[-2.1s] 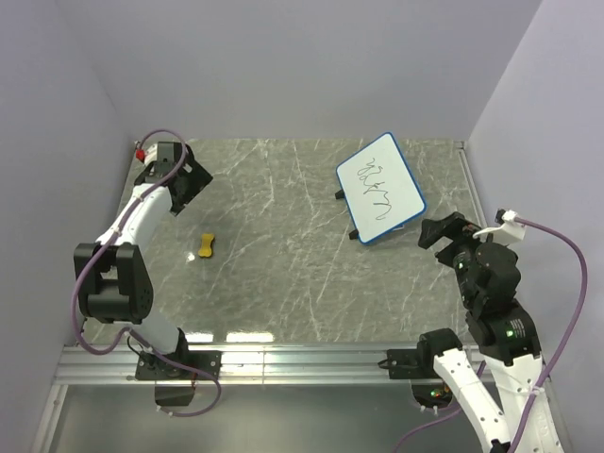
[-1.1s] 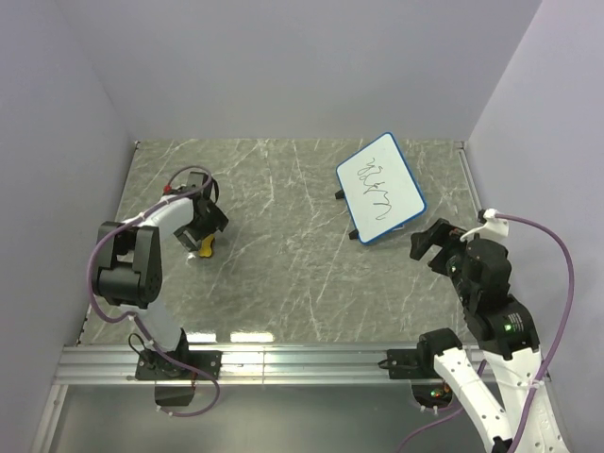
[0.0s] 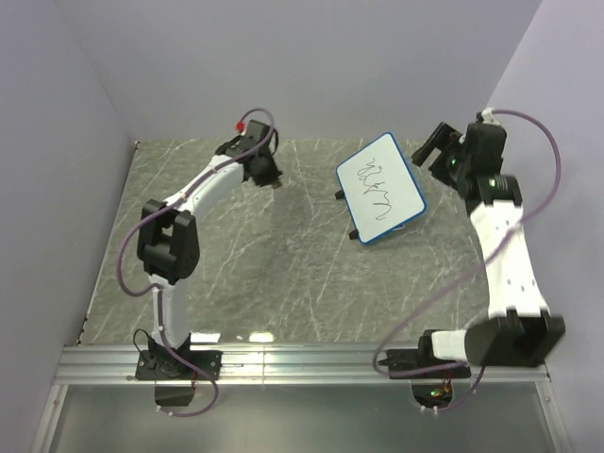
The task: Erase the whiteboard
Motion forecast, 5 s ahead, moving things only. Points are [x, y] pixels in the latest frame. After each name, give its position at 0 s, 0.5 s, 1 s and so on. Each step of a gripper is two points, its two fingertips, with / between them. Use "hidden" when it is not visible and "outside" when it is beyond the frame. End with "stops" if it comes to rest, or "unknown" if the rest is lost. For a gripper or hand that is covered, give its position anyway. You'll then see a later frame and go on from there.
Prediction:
yellow bone-shaped eraser: [275, 178] [317, 197] [331, 204] [325, 210] [323, 210] [315, 204] [300, 196] [291, 196] [284, 193] [295, 178] [270, 183]
blue-framed whiteboard: [380, 188] [380, 188] [380, 188] [376, 186] [362, 184] [332, 198] [303, 206] [302, 205] stops
robot's left gripper: [275, 182]/[276, 182] [319, 204]/[320, 203] [331, 211]/[331, 211] [327, 216]/[328, 216] [324, 216]/[325, 216] [315, 209]/[316, 209] [304, 202]/[305, 202] [288, 202]/[289, 202] [285, 201]/[285, 200] [304, 184]/[304, 184] [273, 189]/[274, 189]
robot's right gripper: [417, 155]/[444, 172] [402, 162]/[422, 179] [398, 168]/[415, 183] [397, 180]/[399, 182] [378, 177]/[379, 178] [334, 202]/[335, 202] [314, 202]/[315, 202] stops

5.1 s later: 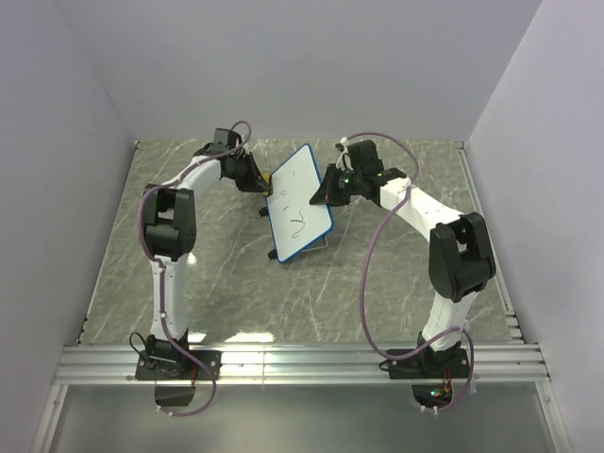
yellow bone-shaped eraser: [267, 184] [281, 184] [295, 172] [291, 170] [278, 184] [279, 210] [292, 213] [289, 211] [276, 217] [306, 218] [290, 227]
robot's left gripper: [270, 191]/[270, 190] [279, 193]/[280, 192] [295, 187]/[296, 187] [296, 170]/[297, 169] [281, 188]/[282, 188] [281, 226]/[281, 225] [299, 215]/[300, 215] [280, 224]/[280, 224] [277, 222]/[277, 222] [309, 225]/[310, 225] [286, 235]/[286, 235]

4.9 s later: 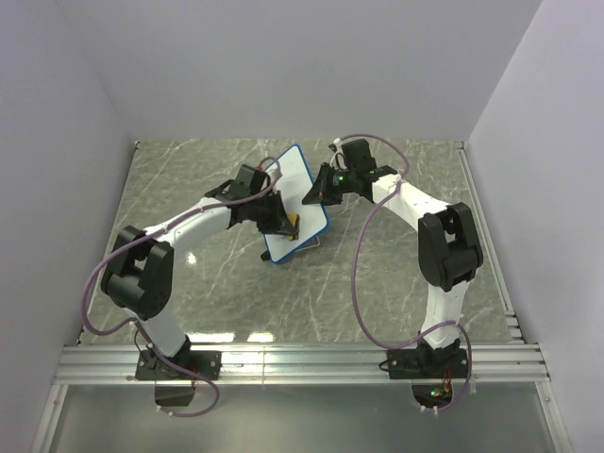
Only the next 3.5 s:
yellow bone-shaped eraser: [293, 226] [274, 235] [302, 220] [279, 232] [258, 224] [227, 211] [213, 232] [205, 246]
robot's left gripper: [293, 232]/[294, 232] [271, 243]/[271, 243] [301, 226]/[301, 225] [283, 237]/[284, 237] [261, 234]/[261, 233] [215, 222]/[215, 222] [198, 250]/[219, 238] [195, 222]/[221, 205]
robot's right gripper: [303, 203]/[304, 203] [303, 203]/[304, 203] [303, 203]/[304, 203] [303, 203]/[304, 203] [303, 203]/[304, 203] [296, 210]/[316, 218] [329, 196]/[353, 203] [377, 208]/[403, 218]

